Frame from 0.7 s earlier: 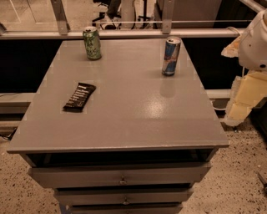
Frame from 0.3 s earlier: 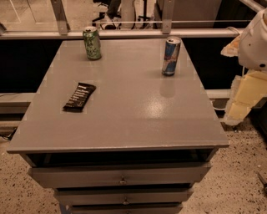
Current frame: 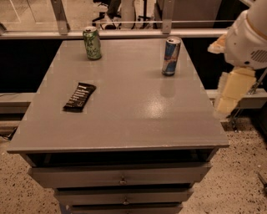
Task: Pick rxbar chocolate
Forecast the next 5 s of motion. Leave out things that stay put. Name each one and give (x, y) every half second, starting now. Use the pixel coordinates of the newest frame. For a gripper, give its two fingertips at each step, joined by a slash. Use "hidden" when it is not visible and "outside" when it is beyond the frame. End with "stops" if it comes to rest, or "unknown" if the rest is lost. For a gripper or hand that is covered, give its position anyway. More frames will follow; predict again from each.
robot gripper: (208, 50)/(219, 117) (165, 43)/(187, 103) (146, 40)/(173, 97) (134, 43)/(164, 96) (96, 63)/(138, 93) (77, 68)/(122, 92) (67, 70)/(113, 92) (63, 72)/(109, 94) (66, 75)/(111, 98) (70, 82)/(110, 103) (77, 89)/(108, 104)

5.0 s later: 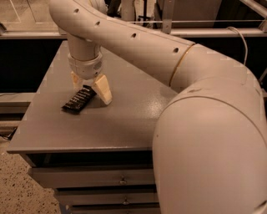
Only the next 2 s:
black rxbar chocolate bar: (80, 99) (76, 102) (75, 95) (76, 85) (78, 75)
robot gripper: (77, 89)/(108, 104) (81, 91)/(94, 97) (84, 83)/(90, 87) (86, 72)/(91, 75) (88, 60)/(92, 64)

